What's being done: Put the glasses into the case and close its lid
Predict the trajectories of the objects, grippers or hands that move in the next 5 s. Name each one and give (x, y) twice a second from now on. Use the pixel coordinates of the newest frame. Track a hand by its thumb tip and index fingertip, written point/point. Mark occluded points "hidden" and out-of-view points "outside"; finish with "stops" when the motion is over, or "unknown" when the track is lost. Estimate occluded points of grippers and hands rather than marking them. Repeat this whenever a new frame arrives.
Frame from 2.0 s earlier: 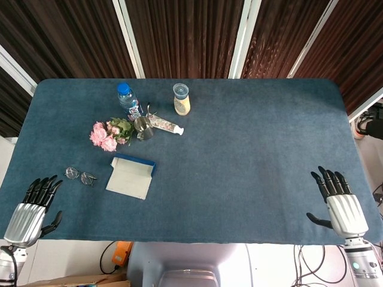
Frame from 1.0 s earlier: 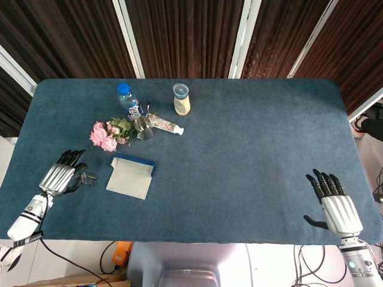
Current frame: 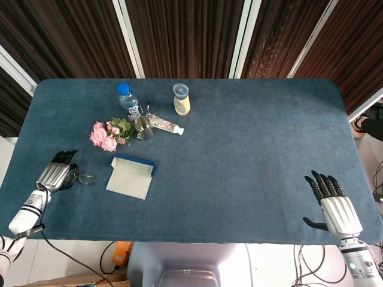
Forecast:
wire-framed glasses: (79, 178) (78, 179) (81, 177) (110, 174) (131, 170) stops
left robot hand: (77, 173)/(78, 170) (75, 175)/(77, 172) (78, 174)/(80, 172) (105, 172)/(107, 171) (125, 169)/(127, 167) (128, 165)/(130, 163) (126, 166)/(127, 164) (126, 169)/(128, 165) (124, 169)/(128, 162) (124, 176)/(128, 167) (120, 193)/(125, 179)

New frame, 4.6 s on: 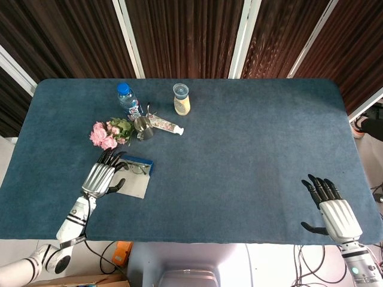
left robot hand: (124, 179)/(127, 169) (119, 197)/(124, 182) (119, 198)/(124, 183) (119, 196)/(124, 183) (120, 193)/(124, 183) (119, 194)/(124, 182) (119, 194)/(124, 182) (119, 192)/(124, 182) stops

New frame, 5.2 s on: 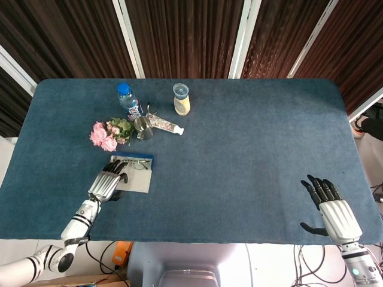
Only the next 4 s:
wire-framed glasses: (133, 163) (133, 160) (136, 154) (137, 151) (137, 154) (148, 173) (147, 175) hidden hidden
blue glasses case: (131, 171) (132, 168) (135, 160) (136, 153) (137, 156) (147, 176) (147, 177) (145, 173) (144, 171)
left robot hand: (123, 190)/(126, 182) (124, 187)/(127, 179) (126, 176)/(127, 168) (127, 166)/(129, 159) (129, 170)/(130, 167) (134, 187)/(135, 183) (137, 180)/(138, 176) (139, 173)/(139, 168) (135, 167)/(137, 148)

